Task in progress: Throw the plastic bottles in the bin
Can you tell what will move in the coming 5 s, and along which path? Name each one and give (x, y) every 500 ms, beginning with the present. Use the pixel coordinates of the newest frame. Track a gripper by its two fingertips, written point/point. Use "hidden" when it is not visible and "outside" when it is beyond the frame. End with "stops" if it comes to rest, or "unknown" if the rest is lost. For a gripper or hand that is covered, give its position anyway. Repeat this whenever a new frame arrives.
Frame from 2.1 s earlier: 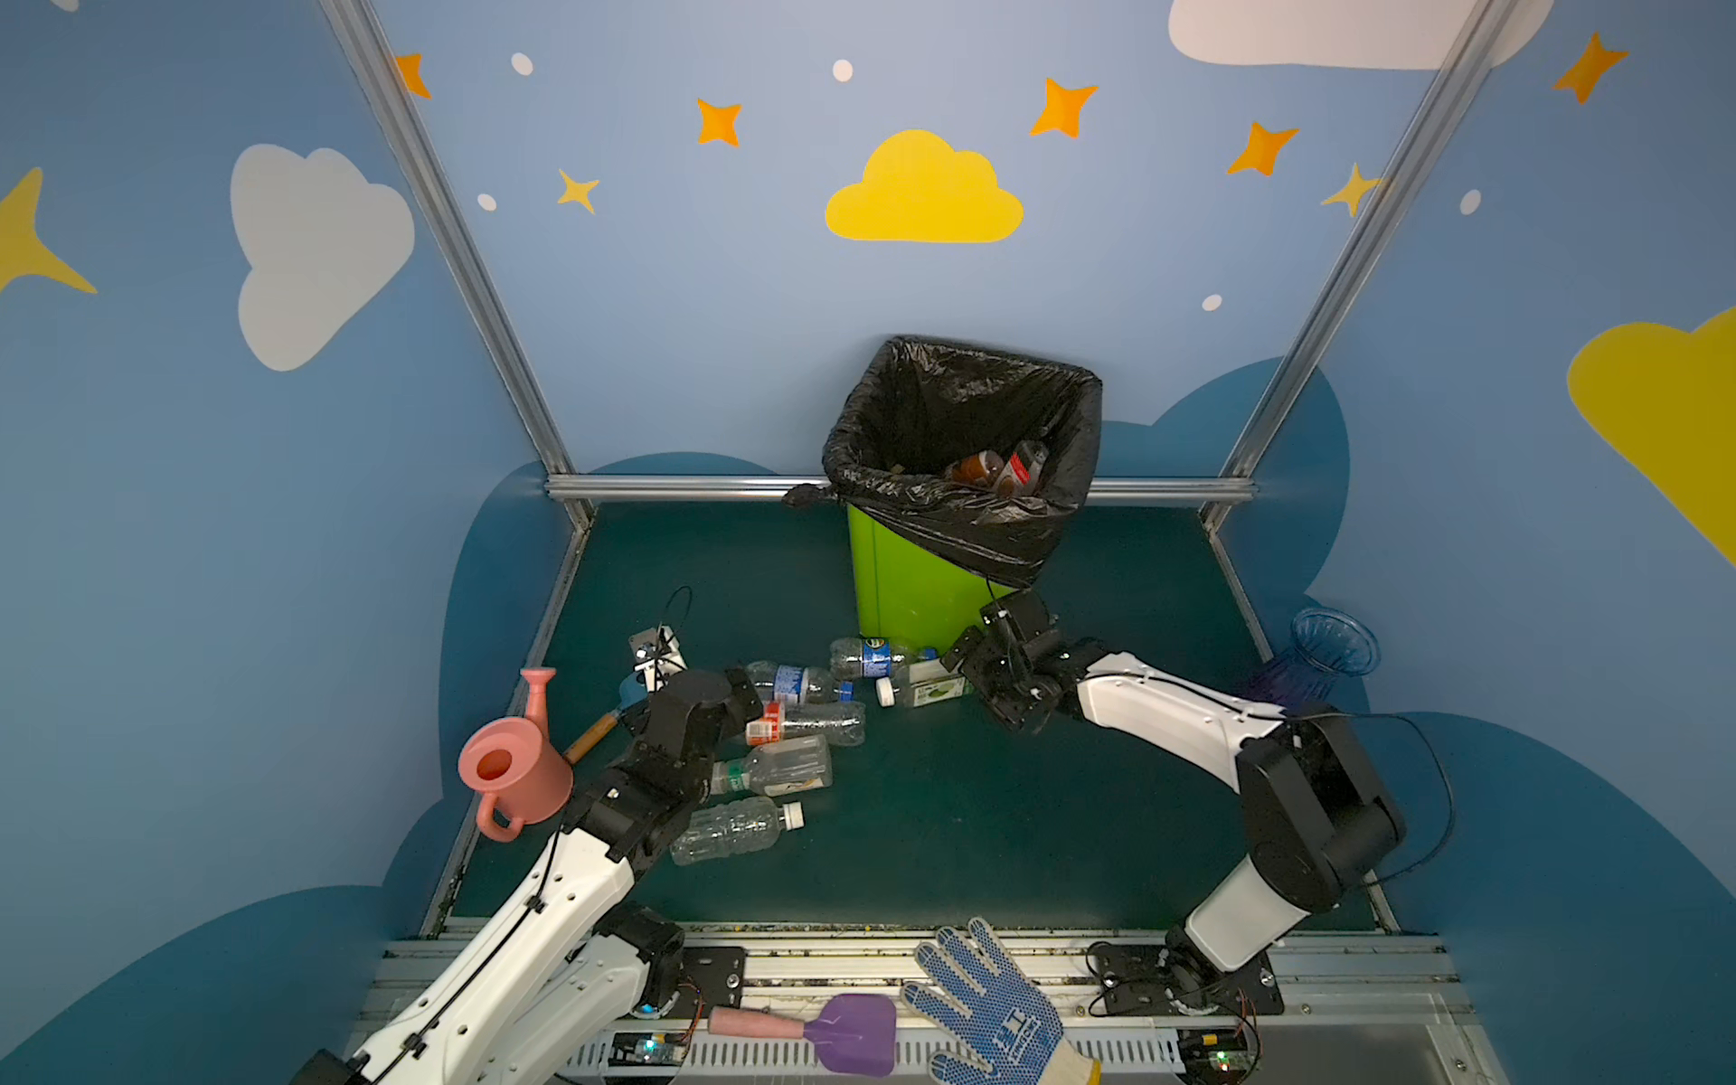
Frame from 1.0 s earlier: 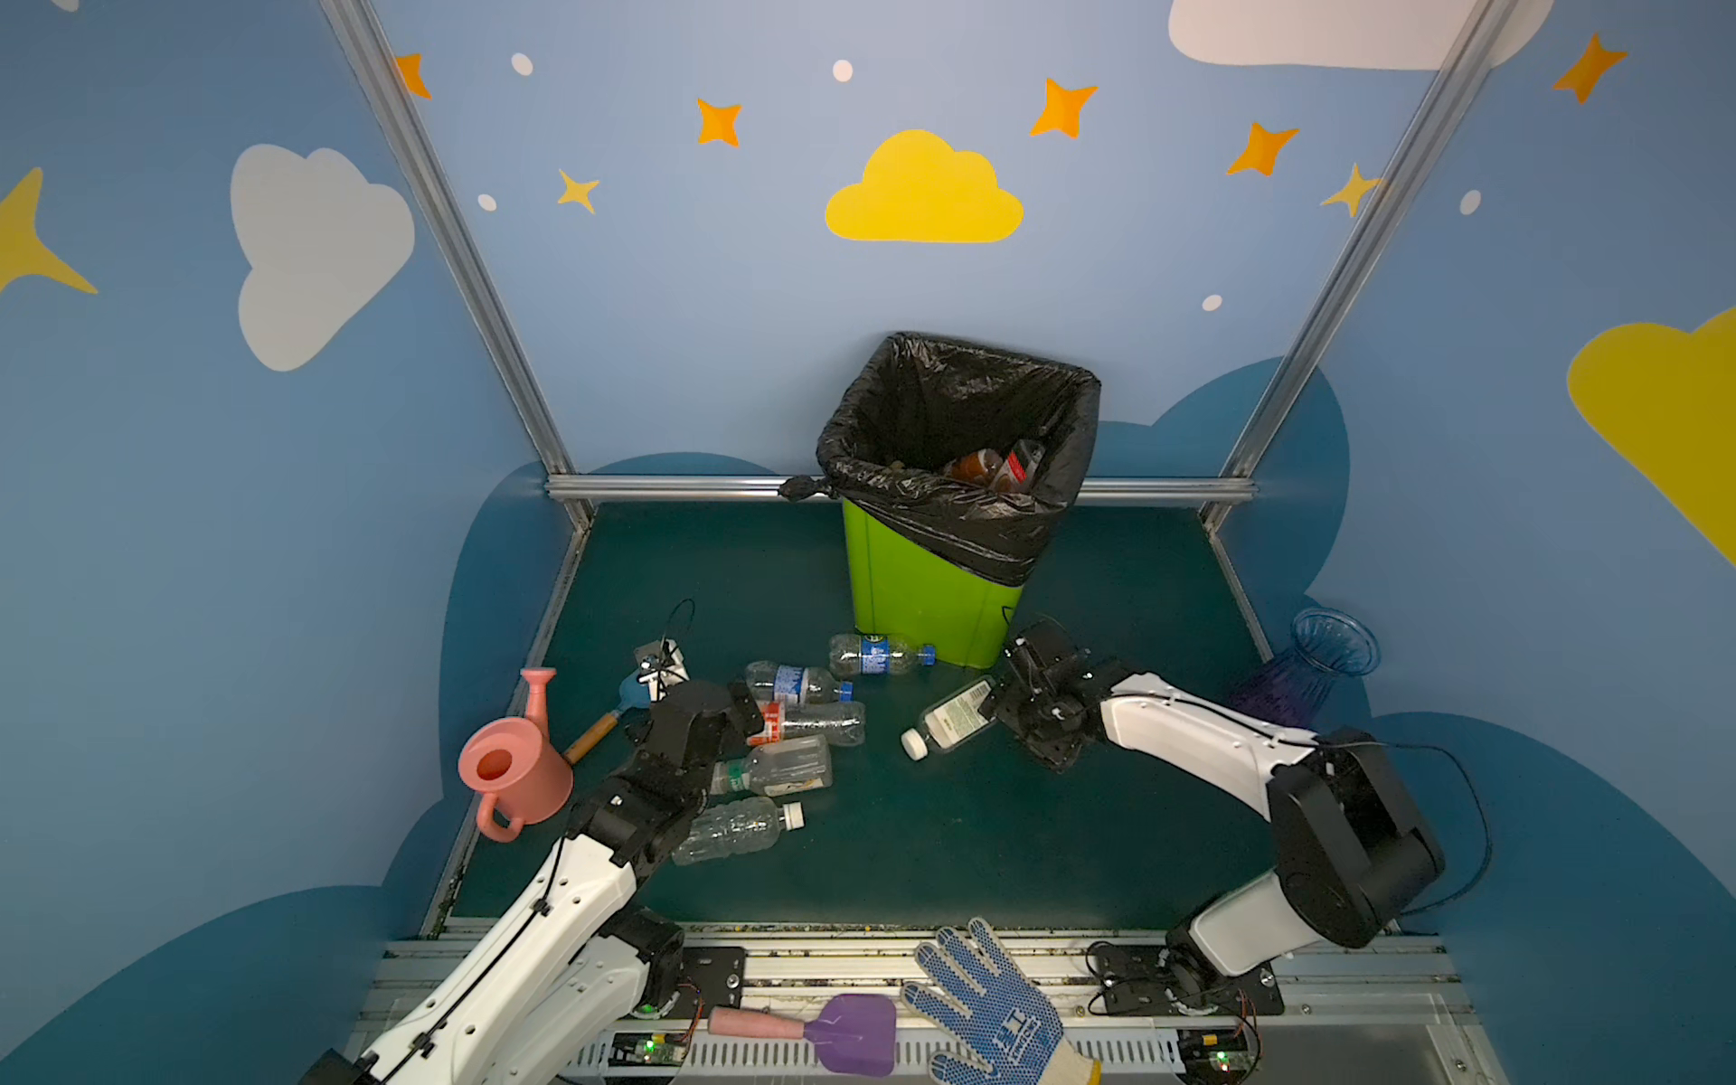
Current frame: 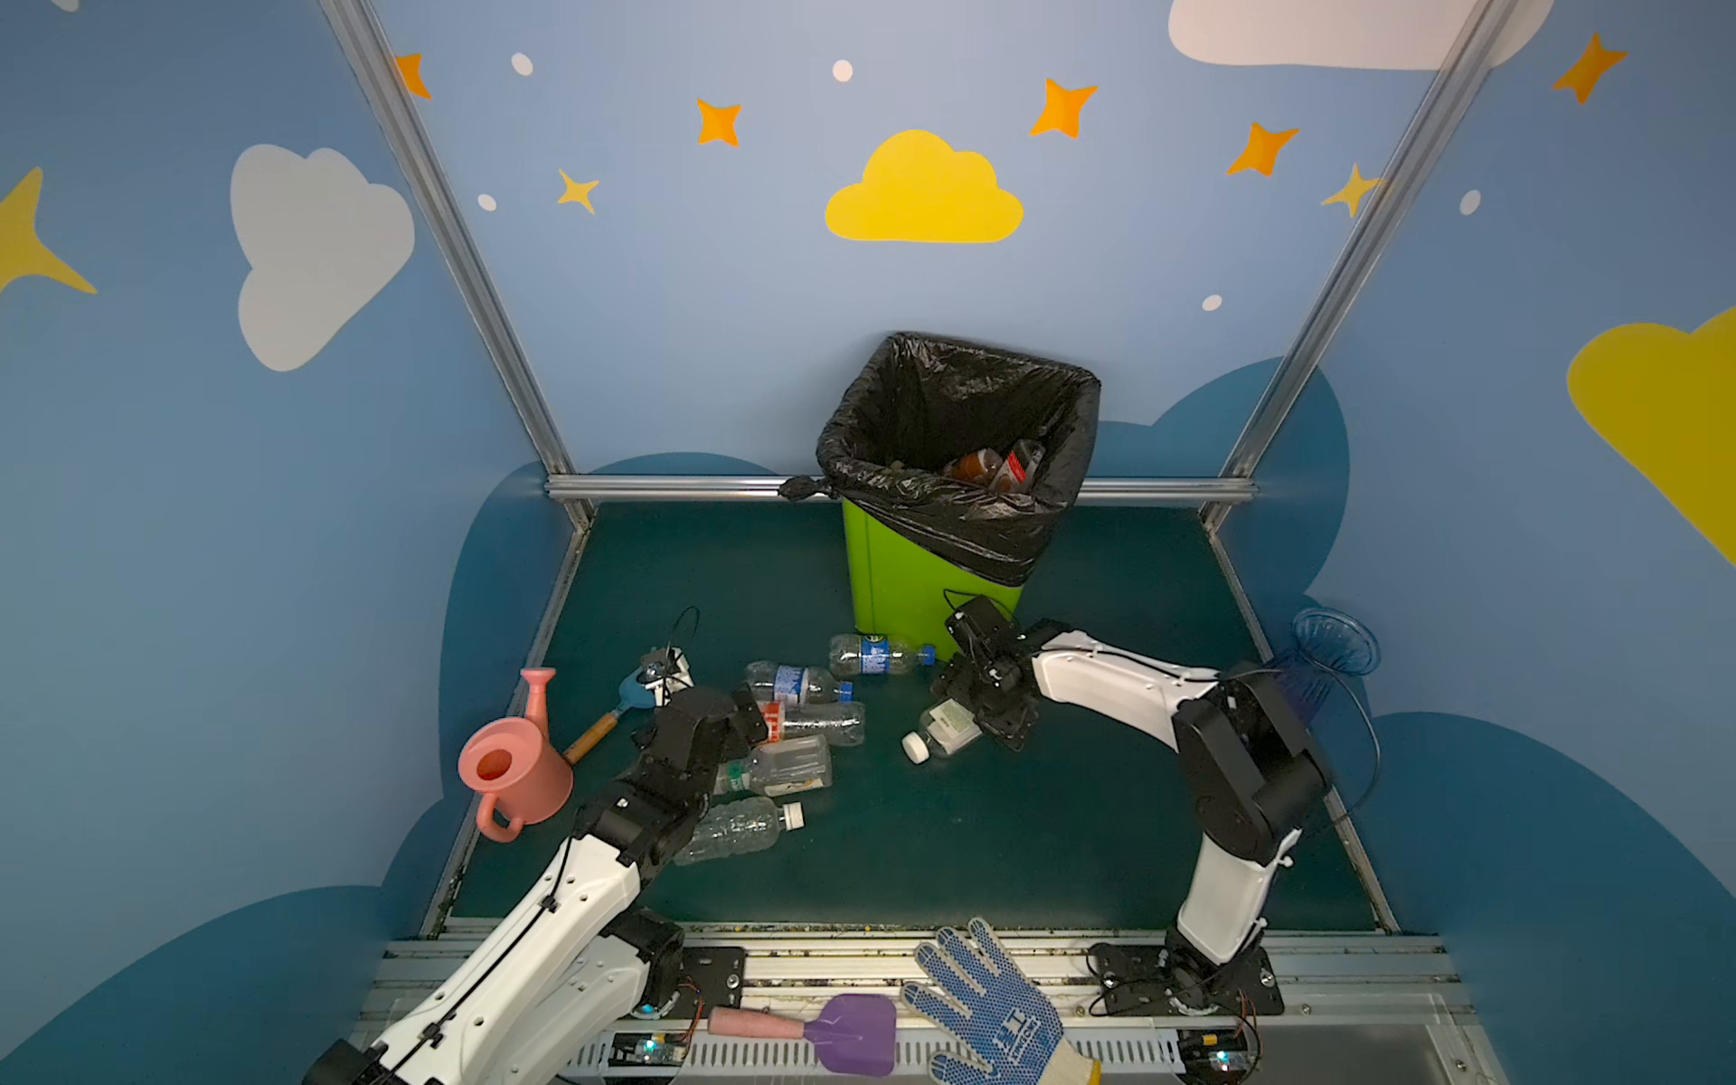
white-capped bottle with pale label: (952, 724) (982, 757) (1147, 594) (1378, 328) (938, 472) hidden hidden hidden hidden hidden hidden
clear unlabeled bottle: (732, 830) (732, 830) (732, 830) (732, 830) (732, 830) (732, 830) (732, 830) (732, 830) (727, 835) (697, 846) (713, 841)
left gripper: (727, 692)/(765, 724) (727, 694)/(765, 727) (716, 703)/(754, 730) (708, 703)/(746, 732) (700, 697)/(741, 727) (697, 700)/(738, 732) (652, 664)/(697, 692) (639, 643)/(685, 675) stops
right gripper: (944, 694)/(985, 732) (971, 724)/(1012, 751) (1128, 567)/(1166, 621) (1348, 298)/(1451, 358) (1090, 372)/(1101, 426) (1126, 494)/(1139, 551) (909, 677)/(922, 727) (774, 798)/(781, 845) (738, 827)/(743, 873) (719, 844)/(724, 895) (730, 830)/(738, 879)

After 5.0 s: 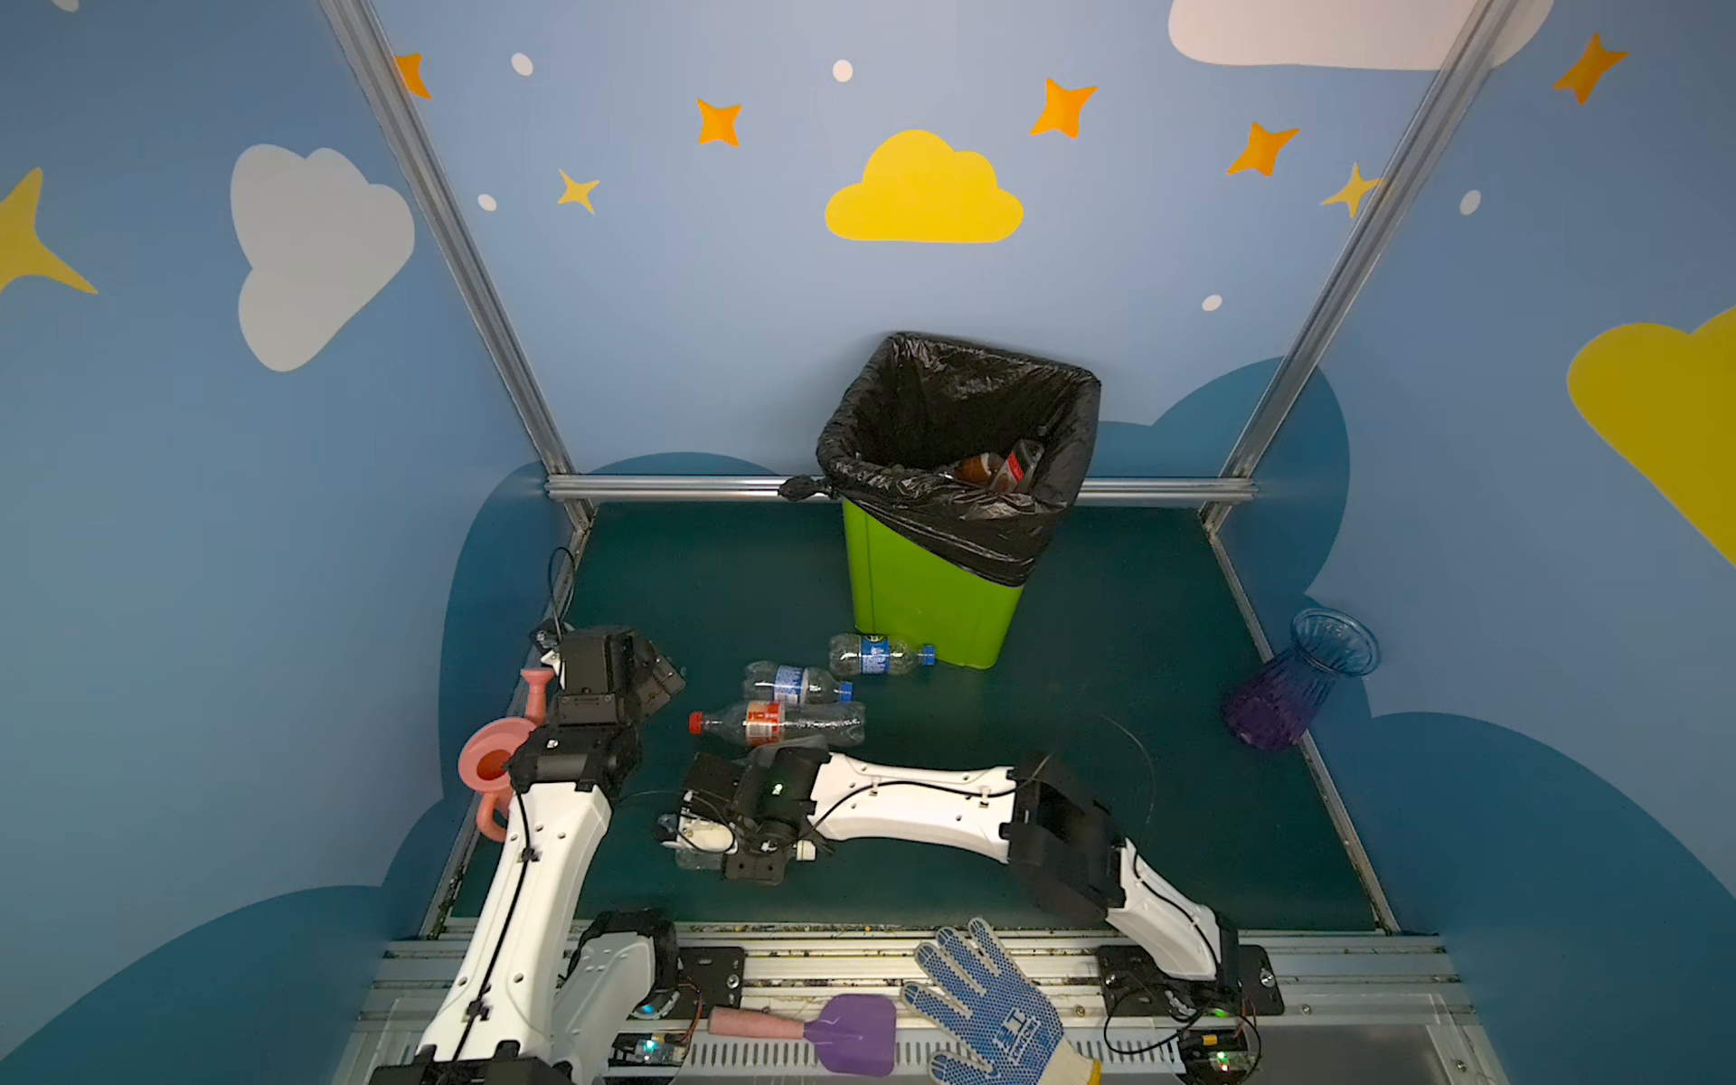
clear unlabeled bottle: (713, 841) (930, 601) (1147, 362) (1039, 391) hidden hidden hidden hidden hidden hidden hidden
left gripper: (640, 646)/(686, 678) (664, 660)/(710, 693) (688, 675)/(734, 708) (694, 678)/(738, 710) (737, 679)/(774, 714) (792, 703)/(824, 749) (803, 746)/(833, 792) (811, 746)/(833, 792) (814, 751)/(833, 795) (801, 747)/(829, 783) (789, 742)/(825, 772)
right gripper: (730, 830)/(738, 879) (907, 607)/(953, 639) (1085, 385)/(1167, 400) (1118, 335)/(1167, 379) (1137, 441)/(1147, 500) (1176, 563)/(1176, 609) (1183, 586)/(1185, 629) (1183, 586)/(1185, 629) (1183, 586)/(1185, 629) (1189, 584)/(1191, 628) (1196, 582)/(1197, 627)

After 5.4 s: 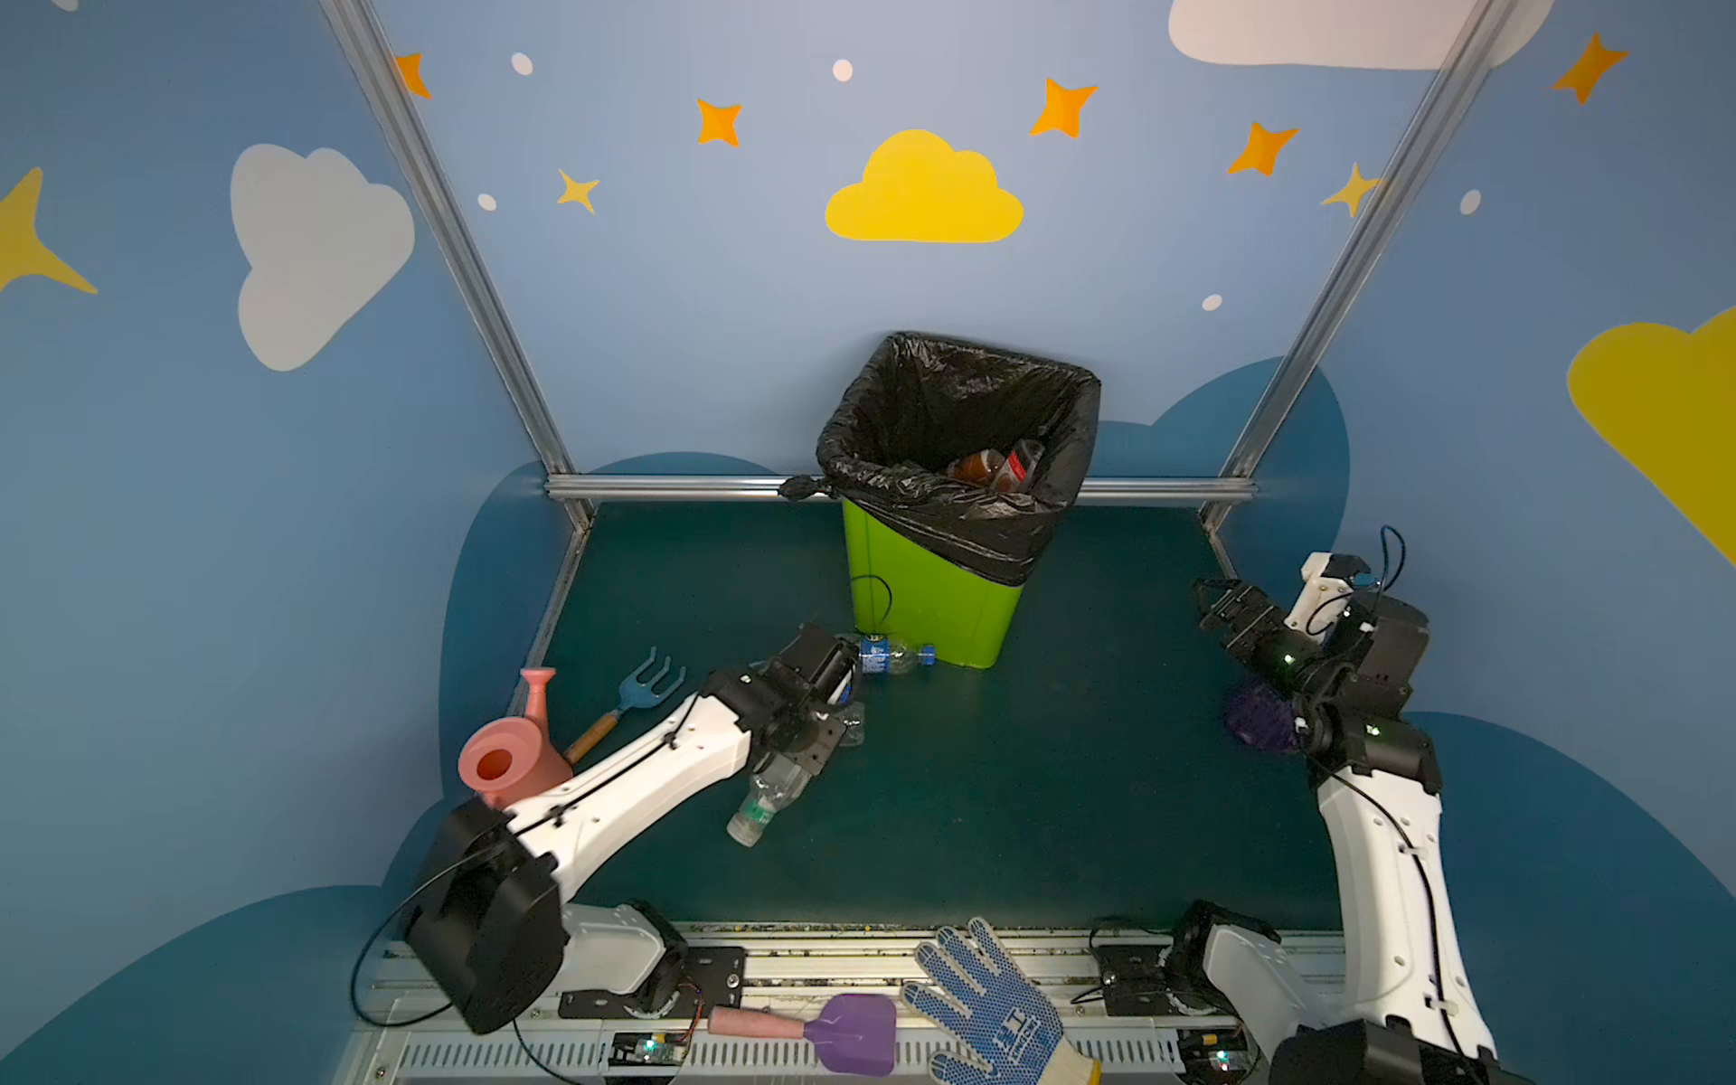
clear bottle with green neck: (776, 784) (751, 516) (938, 353) (947, 434) (949, 456) stops
red-capped bottle with red label: (781, 724) (781, 724) (781, 725) (781, 726) (781, 727) (781, 727) (781, 727) (776, 724) (780, 728) (794, 696) (899, 516)
left gripper: (778, 738)/(822, 762) (713, 480)/(787, 491) (866, 286)/(941, 275) (709, 289)/(830, 281) (660, 471)/(740, 491) (646, 673)/(689, 703) (646, 697)/(686, 724) (640, 708)/(683, 732) (637, 713)/(681, 738) (640, 711)/(683, 736) (652, 700)/(696, 727)
right gripper: (1202, 580)/(1202, 627) (1202, 580)/(1202, 627) (1197, 581)/(1198, 627) (1173, 583)/(1182, 629) (1069, 629)/(1079, 678) (917, 700)/(938, 749) (795, 722)/(811, 776) (787, 722)/(792, 776) (807, 727)/(796, 782) (829, 701)/(824, 743) (906, 559)/(931, 582)

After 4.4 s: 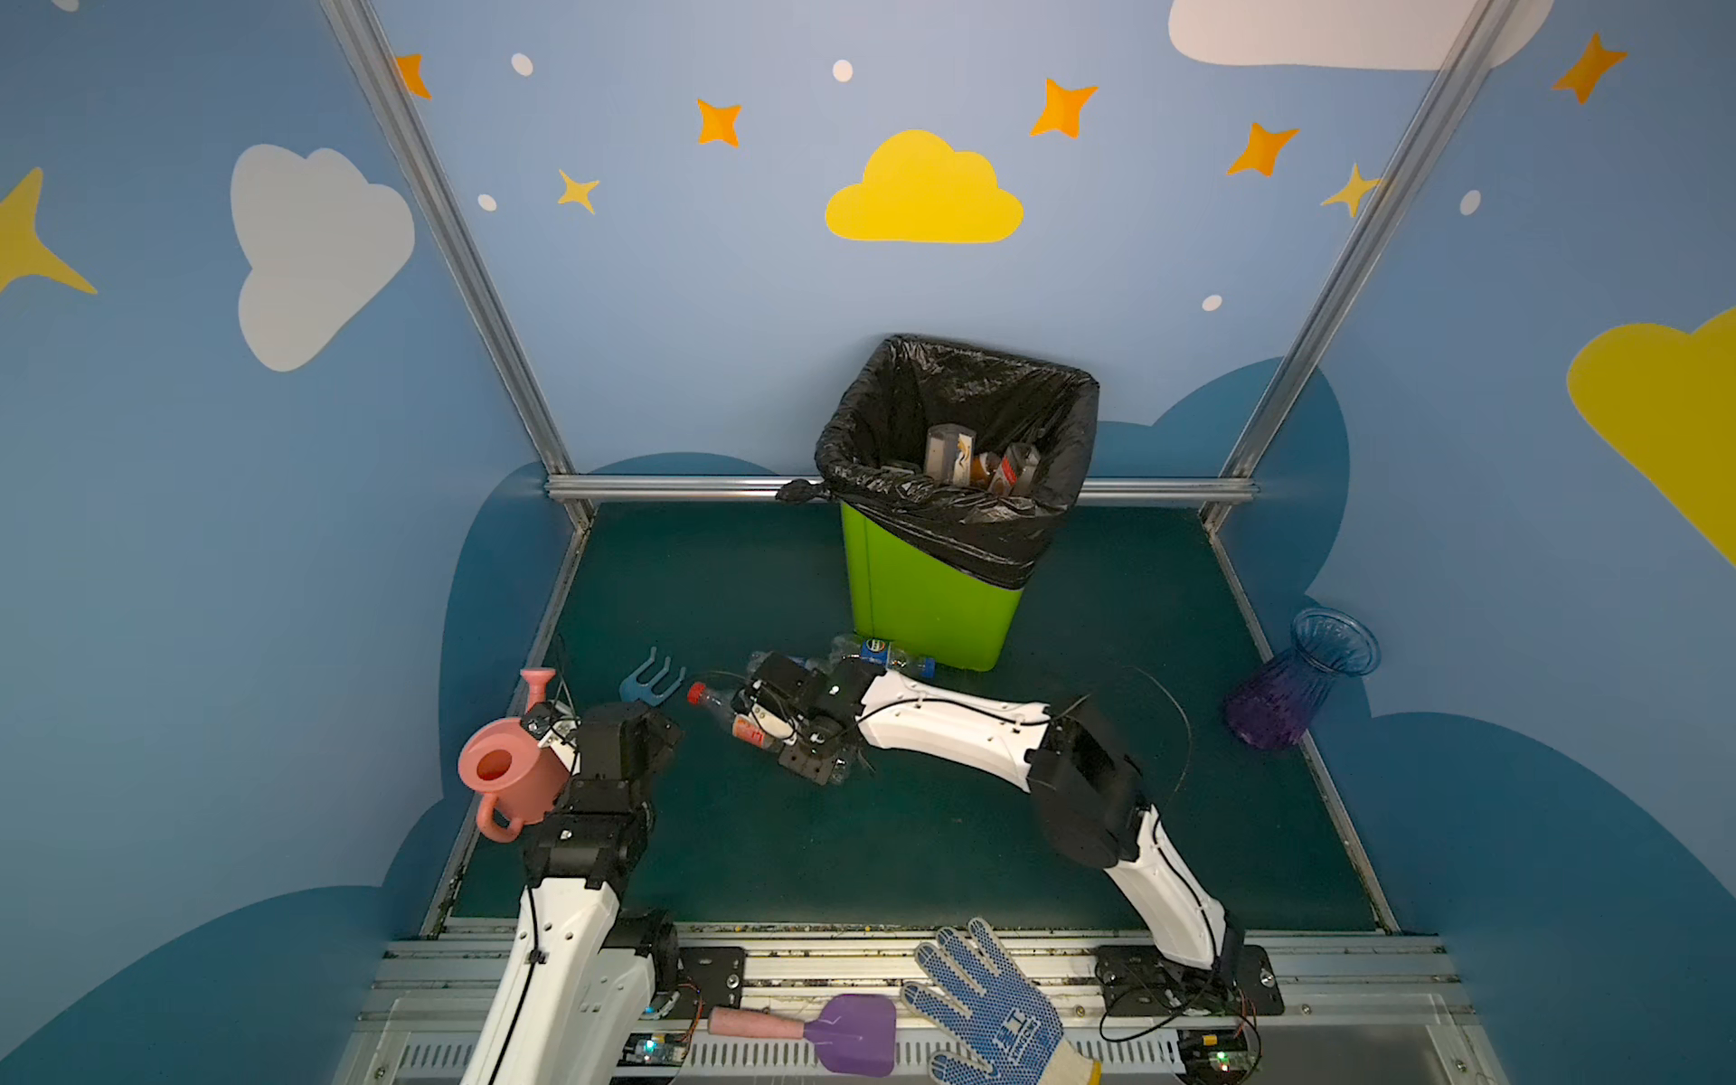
red-capped bottle with red label: (773, 732) (878, 552) (984, 371) (1019, 315) (947, 446) (933, 472) stops
blue-capped bottle with blue label: (798, 675) (798, 675) (798, 675) (798, 675) (798, 675) (798, 675) (798, 675) (798, 675) (790, 670) (751, 622) (755, 384)
left gripper: (637, 713)/(681, 738) (650, 702)/(693, 728) (662, 690)/(706, 719) (686, 681)/(728, 713) (727, 674)/(763, 711) (766, 667)/(775, 714) (788, 664)/(773, 720) (788, 666)/(770, 722) (785, 654)/(770, 705) (752, 599)/(738, 646) (763, 343)/(740, 402)
right gripper: (814, 730)/(803, 776) (891, 588)/(909, 614) (968, 446)/(1016, 452) (1066, 367)/(1116, 387) (1195, 382)/(1208, 467) (1193, 518)/(1197, 585) (1176, 624)/(1178, 667) (1184, 634)/(1184, 677) stops

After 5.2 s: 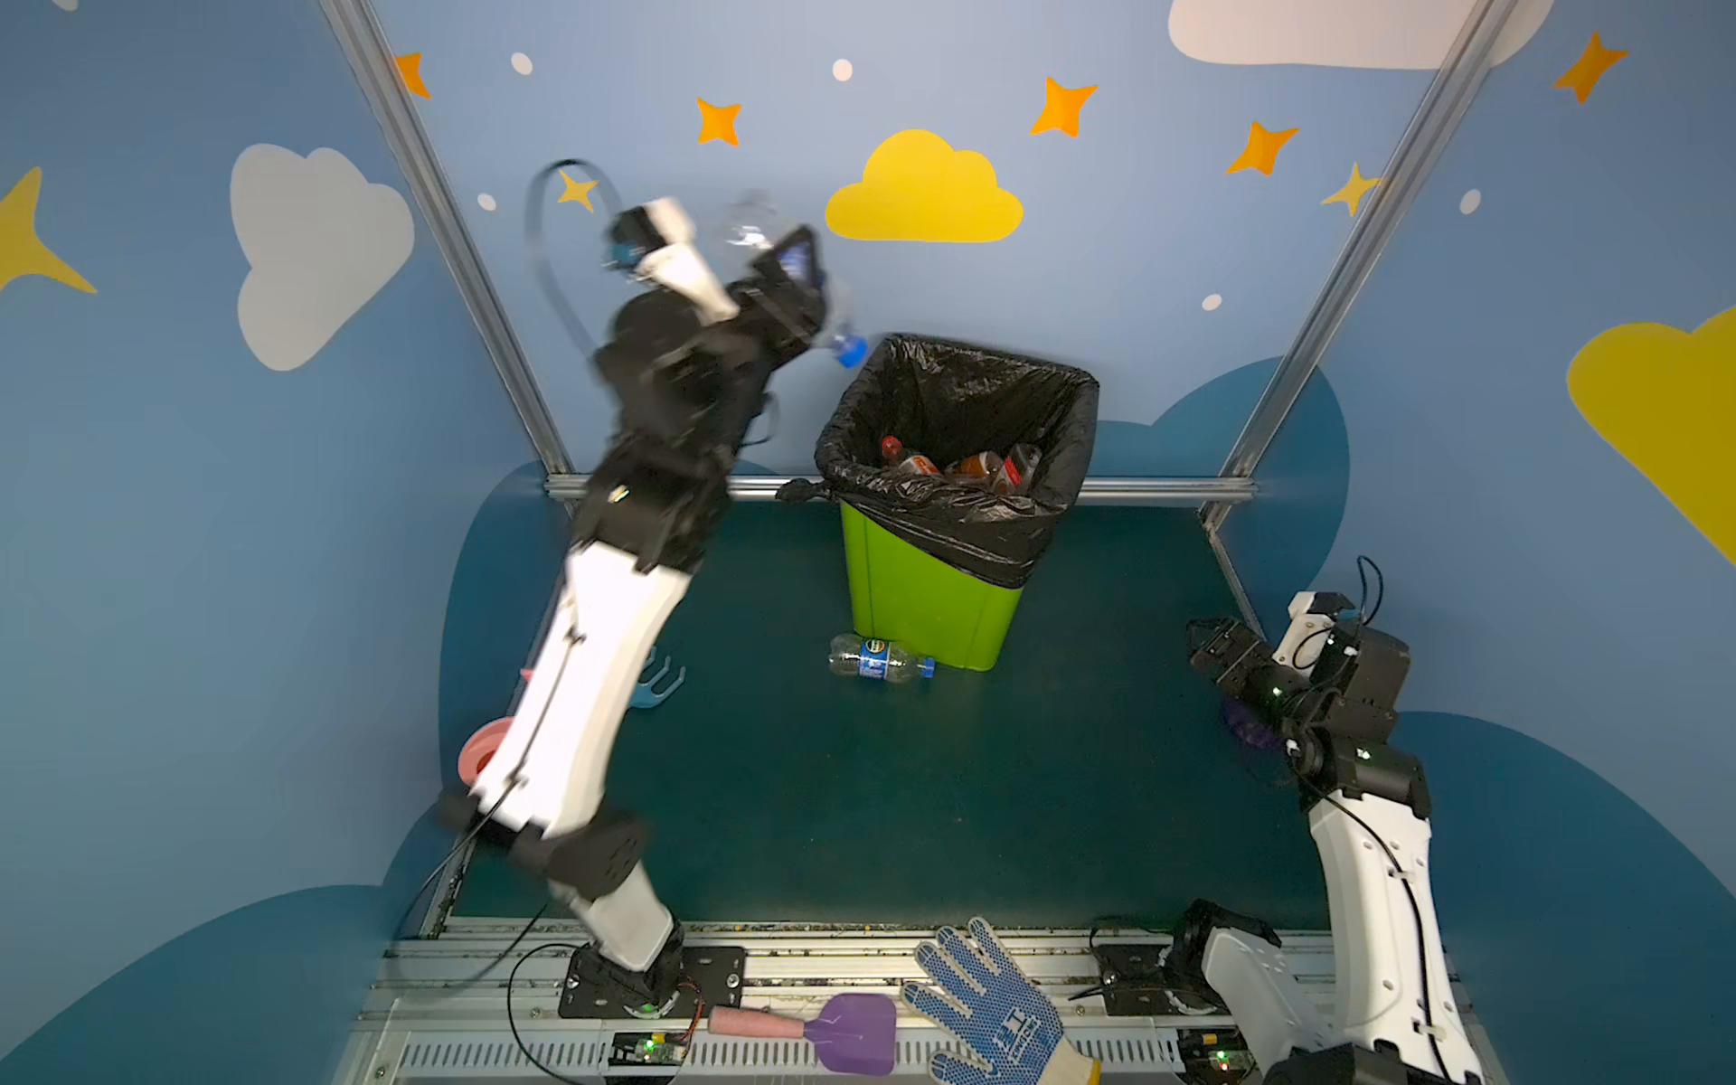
blue-capped bottle with blue label: (798, 282) (1006, 450) stops
blue-capped bottle with blue label: (882, 659) (876, 670) (866, 706) (863, 716) (863, 716) (863, 721) (865, 694) (1158, 469) (998, 366) (946, 440) (938, 450)
left gripper: (808, 231)/(781, 296) (868, 336)/(909, 309) (756, 430)/(789, 408) (663, 590)/(702, 629) (640, 708)/(681, 730) (642, 713)/(682, 736) (646, 716)/(686, 741) (651, 708)/(692, 735) (659, 694)/(700, 724) (664, 694)/(705, 727) (651, 687)/(690, 716)
right gripper: (1188, 624)/(1193, 667) (1193, 621)/(1196, 665) (1112, 639)/(1125, 685) (969, 685)/(970, 732) (854, 697)/(838, 746) (859, 702)/(841, 744) (871, 678)/(852, 719) (1082, 499)/(1183, 488) (971, 388)/(1031, 380) (1268, 366)/(1409, 339) (1108, 643)/(1111, 689)

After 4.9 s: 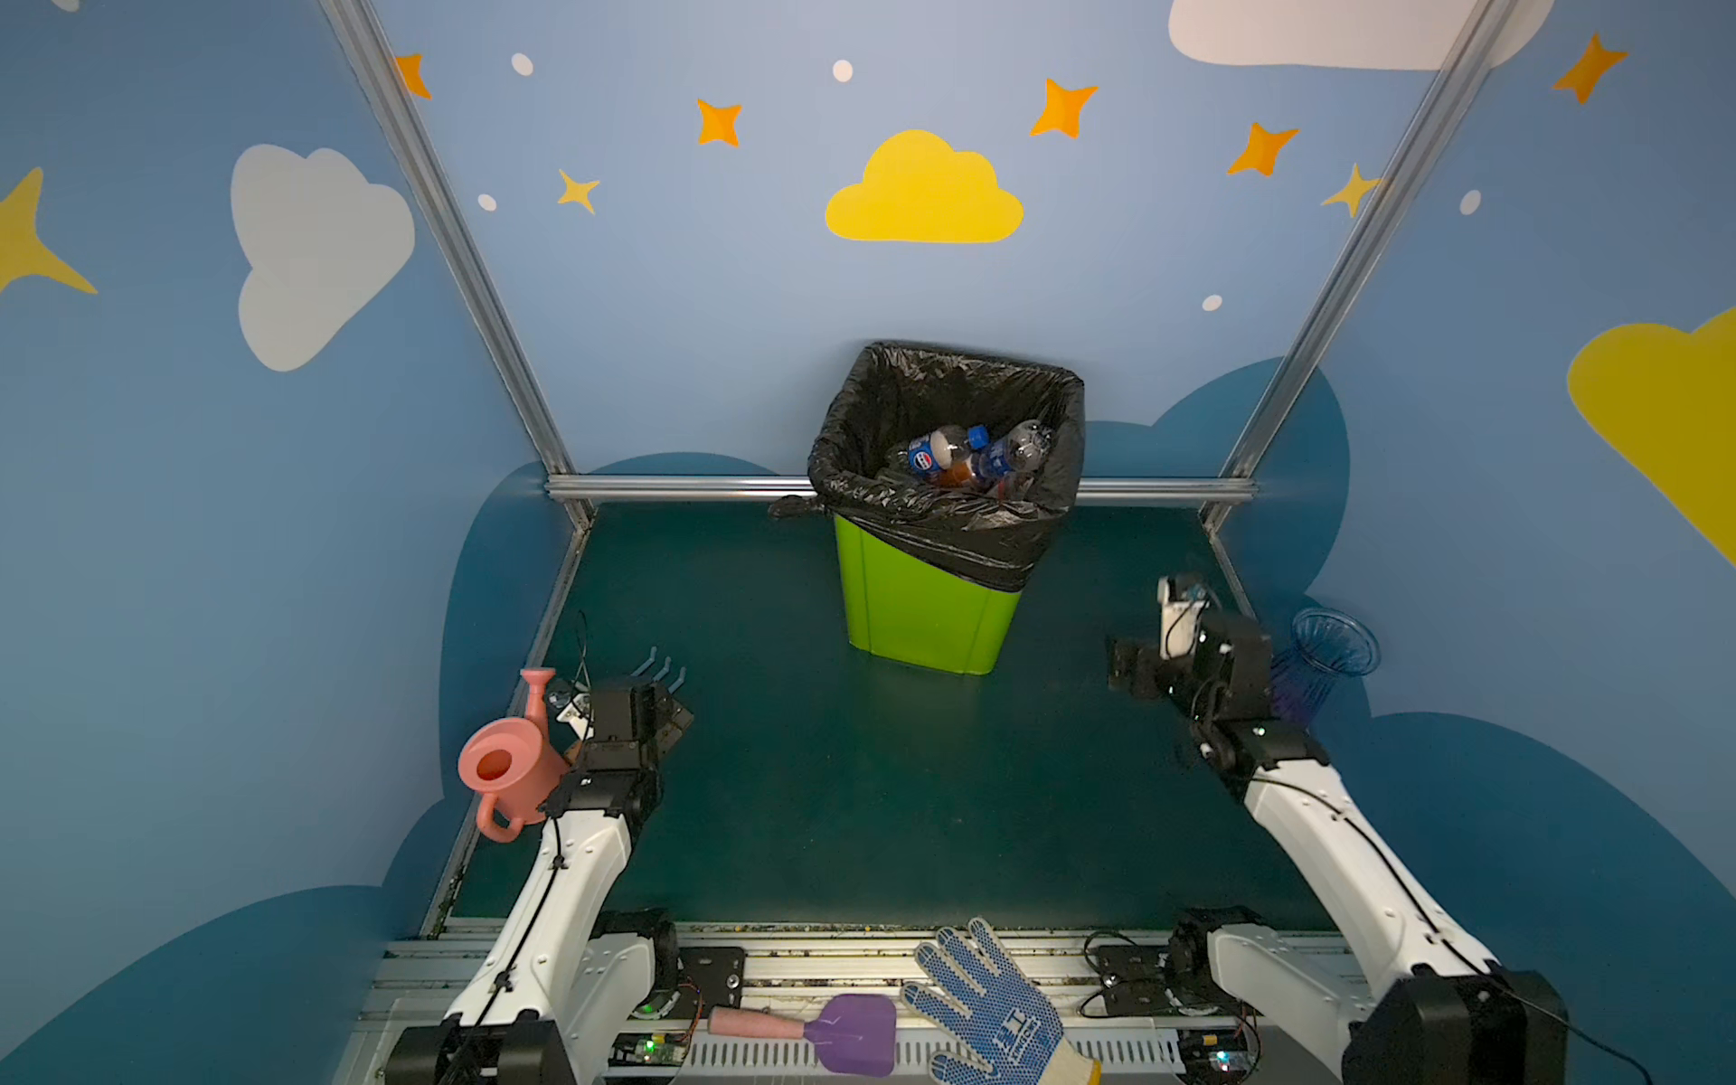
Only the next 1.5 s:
left gripper: (654, 689)/(692, 722) (642, 679)/(682, 696) (659, 669)/(698, 690) (682, 663)/(721, 684)

